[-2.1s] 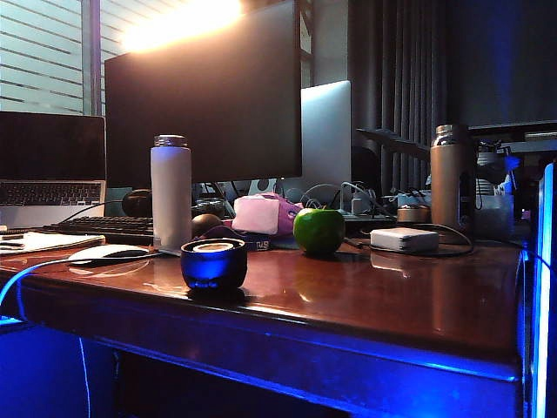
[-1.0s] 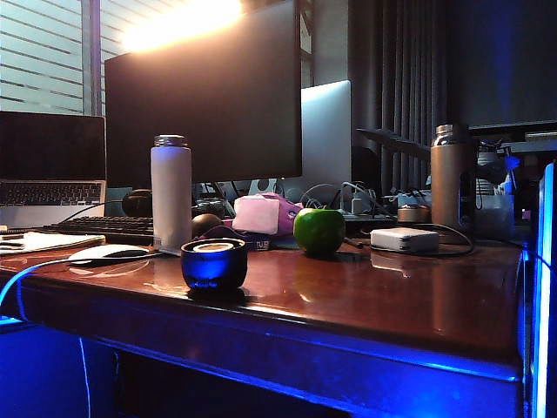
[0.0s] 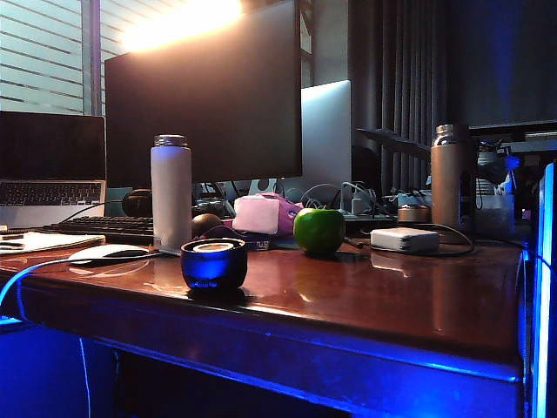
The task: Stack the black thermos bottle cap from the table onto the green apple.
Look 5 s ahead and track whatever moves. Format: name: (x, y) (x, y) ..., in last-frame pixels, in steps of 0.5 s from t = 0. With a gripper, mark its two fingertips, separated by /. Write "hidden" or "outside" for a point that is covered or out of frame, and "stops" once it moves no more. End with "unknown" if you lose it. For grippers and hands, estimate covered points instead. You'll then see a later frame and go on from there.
black thermos bottle cap: (214, 265) (214, 265) (214, 265) (214, 265) (214, 265) (214, 265) (214, 265) (214, 265) (217, 264) (239, 260) (252, 257)
robot's right gripper: outside (492, 56)/(493, 57) (387, 101)/(388, 102) (311, 145)/(312, 146) (239, 139)/(299, 164) (174, 187)/(252, 203) (80, 164)/(175, 196) (67, 203)/(160, 236) (74, 235)/(164, 254) (105, 262)/(187, 268) (125, 165)/(201, 180)

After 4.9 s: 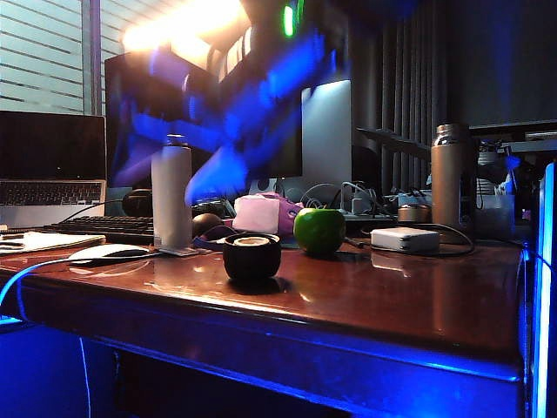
black thermos bottle cap: (252, 257) (252, 257) (252, 257) (252, 257) (251, 257) (247, 257) (245, 257) (242, 258) (241, 257) (264, 211) (319, 155)
robot's right gripper: (116, 206)/(192, 220) (199, 164)/(268, 165) (212, 192)/(281, 198) (203, 217)/(273, 226) (217, 226)/(287, 232) (205, 253)/(276, 260) (211, 253)/(280, 259) (206, 254)/(262, 262) (212, 254)/(266, 258) (237, 214)/(288, 219) (296, 150)/(339, 154)

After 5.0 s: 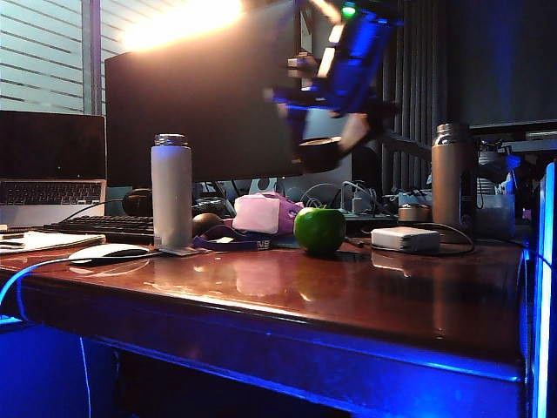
black thermos bottle cap: (319, 155) (329, 153) (321, 162) (330, 167) (329, 175) (327, 183) (324, 185) (321, 188) (320, 192) stops
robot's right gripper: (295, 150)/(338, 155) (313, 151)/(352, 158) (302, 159)/(339, 164) (313, 164)/(349, 169) (308, 153)/(343, 159) (308, 172)/(344, 177) (306, 180)/(341, 185) (303, 180)/(338, 186) (303, 186)/(338, 192) (303, 186)/(338, 192) (298, 185)/(342, 193)

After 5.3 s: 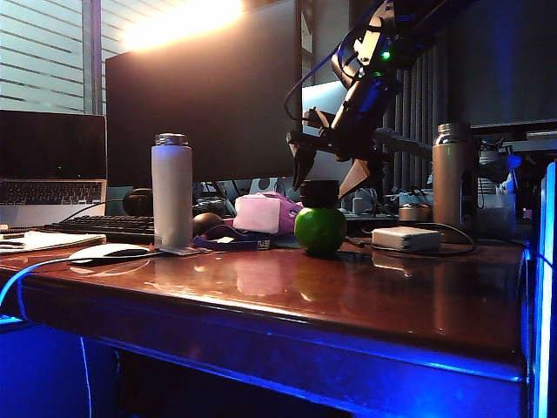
robot's right gripper: (298, 185)/(342, 193) (295, 184)/(339, 193) (294, 156)/(338, 165) (324, 49)/(327, 50) outside outside outside outside outside outside outside

